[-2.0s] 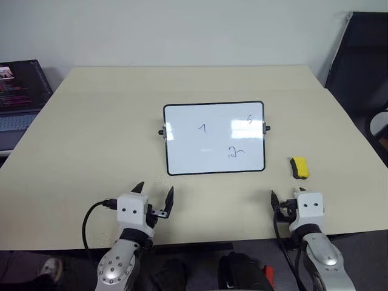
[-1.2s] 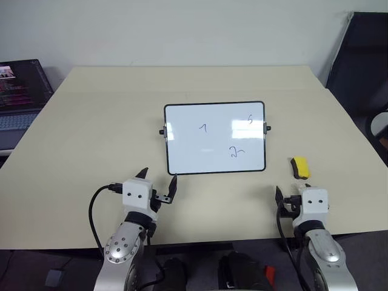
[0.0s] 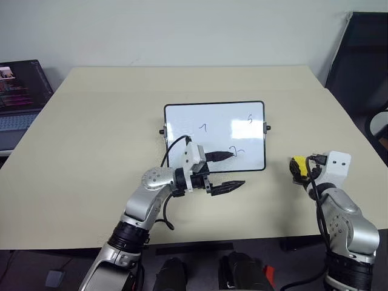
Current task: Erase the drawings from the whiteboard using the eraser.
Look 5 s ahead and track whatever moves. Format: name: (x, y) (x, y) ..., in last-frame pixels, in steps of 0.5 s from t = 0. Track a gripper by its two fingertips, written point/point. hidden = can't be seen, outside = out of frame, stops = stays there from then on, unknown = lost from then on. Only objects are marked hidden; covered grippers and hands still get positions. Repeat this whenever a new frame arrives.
yellow and black eraser: (299, 168) (299, 168) (300, 168) (300, 163) (296, 144) (264, 114) (257, 119) (255, 126) (252, 133) (256, 134) (252, 148)
left gripper: (234, 155)/(246, 181) (233, 155)/(244, 182) (232, 154)/(243, 180) (226, 150)/(237, 175) (207, 136)/(224, 156) (210, 132)/(226, 152) (212, 130)/(226, 152) (211, 131)/(226, 152) (210, 133)/(225, 153) (210, 135)/(224, 156) (204, 148)/(219, 170)
right gripper: (290, 161)/(315, 164) (289, 162)/(313, 165) (291, 163)/(310, 164) (293, 159)/(307, 159) (288, 141)/(304, 141) (258, 115)/(272, 113) (250, 120)/(265, 118) (248, 127)/(263, 124) (246, 135)/(261, 132) (249, 135)/(263, 132) (246, 151)/(258, 144)

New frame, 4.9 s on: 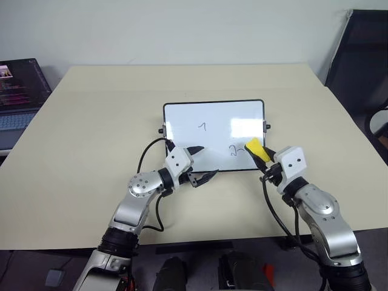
yellow and black eraser: (257, 150) (233, 139) (236, 151) (249, 162) (246, 148) (246, 150) (255, 160) (256, 157) (252, 147) (235, 140) (218, 132)
left gripper: (204, 147)/(219, 170) (202, 149)/(217, 171) (200, 145)/(215, 167) (201, 144)/(216, 166) (202, 142)/(217, 164) (203, 142)/(218, 164) (204, 143)/(219, 164) (205, 143)/(220, 164) (204, 142)/(219, 164) (196, 140)/(212, 160) (188, 137)/(205, 157)
right gripper: (250, 153)/(264, 147) (229, 144)/(236, 133) (232, 156)/(240, 146) (245, 166)/(253, 157) (242, 153)/(250, 142) (242, 155)/(251, 146) (252, 165)/(261, 156) (251, 161)/(262, 152) (246, 151)/(257, 142) (230, 144)/(240, 135) (214, 137)/(224, 128)

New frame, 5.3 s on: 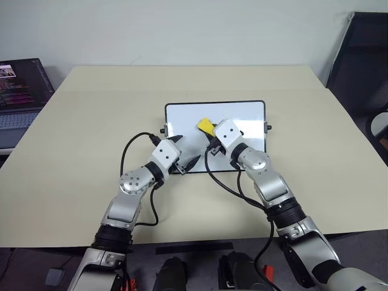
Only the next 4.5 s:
yellow and black eraser: (207, 128) (216, 135) (219, 129) (219, 128) (240, 138) (275, 150) (302, 160) (300, 166) stops
left gripper: (183, 136)/(201, 155) (185, 136)/(202, 155) (187, 136)/(205, 155) (189, 135)/(206, 154) (202, 142)/(217, 164) (225, 155)/(235, 181) (242, 164)/(249, 194) (237, 164)/(244, 193) (235, 162)/(242, 190) (222, 159)/(232, 185)
right gripper: (205, 133)/(213, 124) (213, 140)/(221, 131) (215, 134)/(224, 125) (215, 133)/(223, 123) (235, 142)/(245, 134) (269, 152)/(281, 146) (295, 161)/(309, 157) (293, 166)/(308, 163) (290, 166)/(310, 163) (286, 165)/(313, 162)

